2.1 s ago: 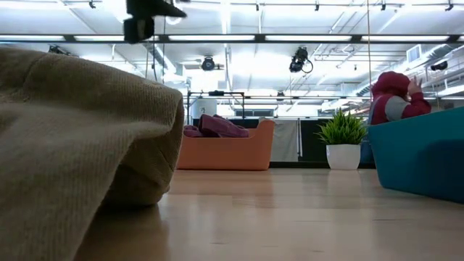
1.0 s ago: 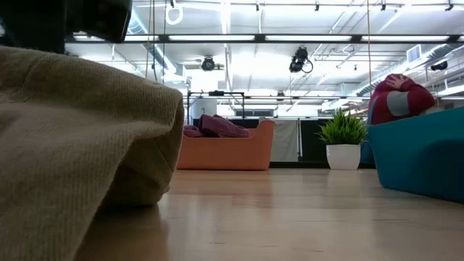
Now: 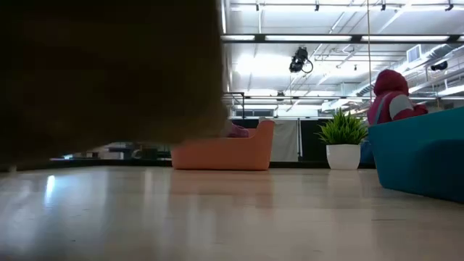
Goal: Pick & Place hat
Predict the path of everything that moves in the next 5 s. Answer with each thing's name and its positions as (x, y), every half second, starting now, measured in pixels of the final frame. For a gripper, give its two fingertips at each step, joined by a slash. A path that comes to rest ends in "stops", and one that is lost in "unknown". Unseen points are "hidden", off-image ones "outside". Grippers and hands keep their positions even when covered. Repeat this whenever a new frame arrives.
tan corduroy cap: (105, 73) (149, 54) (193, 36) (240, 33) (300, 72) (367, 40) (441, 40) hidden hidden hidden hidden
robot's left gripper: (79, 119)/(80, 115) (251, 21)/(253, 18) (257, 17)/(258, 14) (254, 27)/(259, 18) (256, 31)/(272, 2) (245, 46)/(262, 20) (244, 53)/(260, 33) (244, 55)/(260, 35) (244, 60)/(260, 43) stops
robot's right gripper: outside outside (257, 10)/(253, 27) (263, 25)/(262, 26) (297, 54)/(297, 55) (359, 16)/(357, 18) outside outside outside outside outside

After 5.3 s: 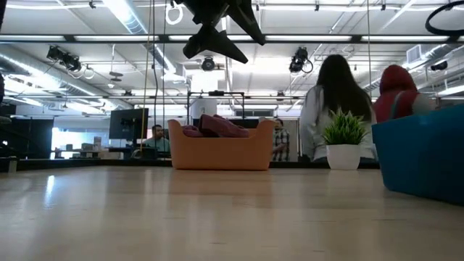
robot's left gripper: (246, 60)/(262, 43) (231, 24)/(242, 5) outside outside (148, 12)/(148, 12) (134, 10)/(134, 10) (136, 18)/(136, 18) (139, 47)/(139, 46) (138, 71)/(138, 71) (137, 76)/(137, 76) (137, 78)/(137, 78)
robot's right gripper: outside outside outside outside outside (398, 6)/(398, 6) (391, 28)/(391, 28) (388, 43)/(388, 43) (382, 54)/(382, 54) (382, 53)/(382, 53) (378, 60)/(378, 60)

